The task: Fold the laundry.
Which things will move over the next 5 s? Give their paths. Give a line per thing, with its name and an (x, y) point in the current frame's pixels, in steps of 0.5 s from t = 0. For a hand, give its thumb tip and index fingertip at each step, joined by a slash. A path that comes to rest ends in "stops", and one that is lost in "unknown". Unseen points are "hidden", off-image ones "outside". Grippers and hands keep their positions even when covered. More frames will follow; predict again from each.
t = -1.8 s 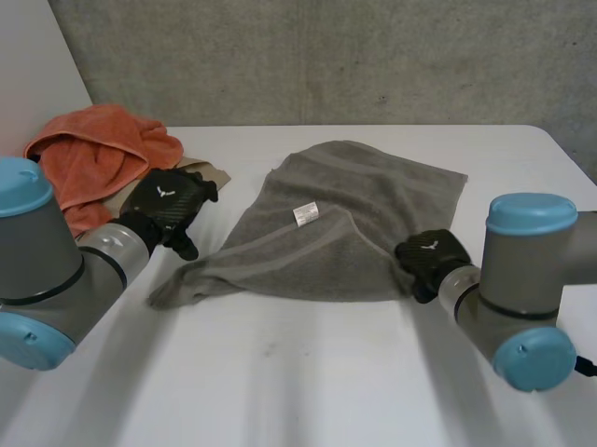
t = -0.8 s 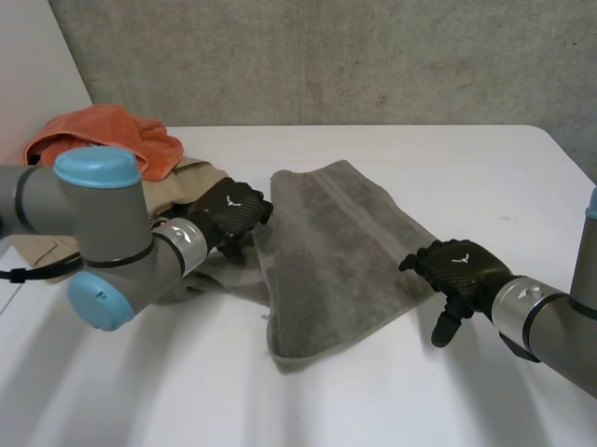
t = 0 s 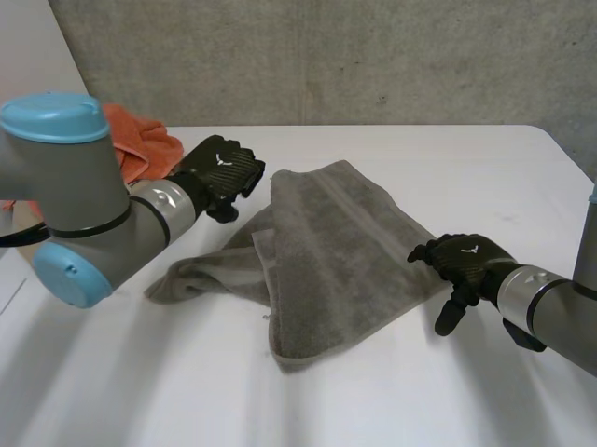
grey towel: (319, 262) (319, 261) (318, 261) (273, 218) (272, 191) (322, 225) (329, 169) (341, 202) (350, 231) (359, 257) (368, 248)
left black-gloved robot hand: (229, 217)/(246, 194) (244, 225)/(259, 204) (258, 233)/(271, 215) (165, 106)/(186, 86) (125, 67)/(139, 51) (176, 159)/(185, 143) (162, 135)/(168, 119) (166, 207)/(162, 186) (187, 249)/(196, 218) (212, 284)/(239, 240) (225, 305)/(249, 257)
right black-gloved robot hand: (440, 331)/(409, 260) (441, 336)/(409, 265) (441, 342)/(409, 270) (396, 313)/(383, 245) (428, 244)/(424, 222) (475, 183)/(463, 163) (466, 187)/(450, 165) (472, 273)/(467, 228) (483, 301)/(479, 263) (494, 315)/(486, 292) (501, 252)/(488, 237)

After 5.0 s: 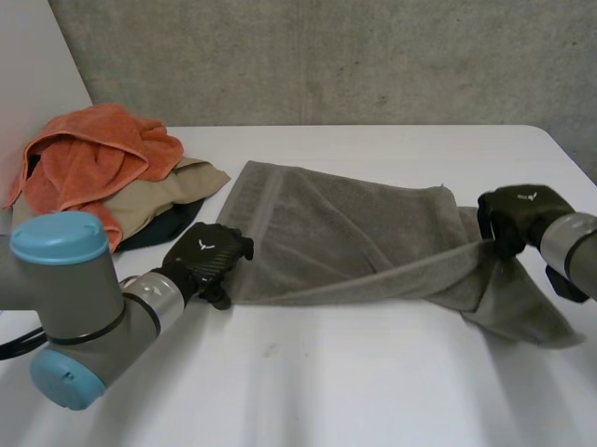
grey towel: (368, 248) (370, 247) (371, 245) (371, 243) (371, 243) (370, 244) (372, 234) (336, 151) (337, 174) (347, 217) (347, 219)
left black-gloved robot hand: (225, 305)/(249, 257) (230, 303)/(251, 258) (236, 302)/(254, 259) (241, 286)/(254, 257) (240, 279)/(254, 257) (228, 280)/(246, 254) (198, 193)/(211, 174) (167, 145)/(176, 130) (167, 182)/(168, 163) (171, 227)/(168, 206) (165, 240)/(169, 220)
right black-gloved robot hand: (501, 252)/(488, 237) (503, 248)/(493, 233) (505, 244)/(497, 230) (504, 244)/(498, 230) (501, 247)/(494, 233) (501, 249)/(490, 235) (510, 221)/(497, 207) (497, 172)/(483, 156) (501, 231)/(482, 200) (510, 296)/(487, 253) (512, 271)/(496, 243)

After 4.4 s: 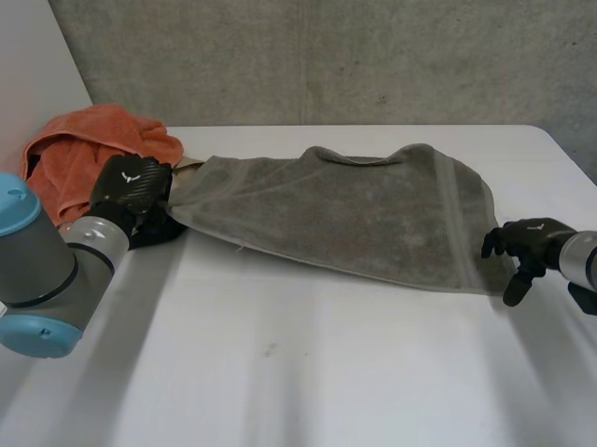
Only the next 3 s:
grey towel: (347, 217) (347, 218) (347, 220) (343, 224) (342, 225) (337, 217) (338, 255)
left black-gloved robot hand: (173, 224)/(168, 203) (166, 237)/(169, 217) (160, 250)/(170, 231) (147, 255)/(161, 236) (153, 237)/(165, 221) (154, 239)/(168, 223) (147, 323)/(167, 303)
right black-gloved robot hand: (509, 301)/(485, 255) (511, 276)/(494, 245) (514, 252)/(503, 235) (512, 281)/(491, 242) (496, 293)/(471, 248) (496, 267)/(479, 235) (539, 312)/(519, 293)

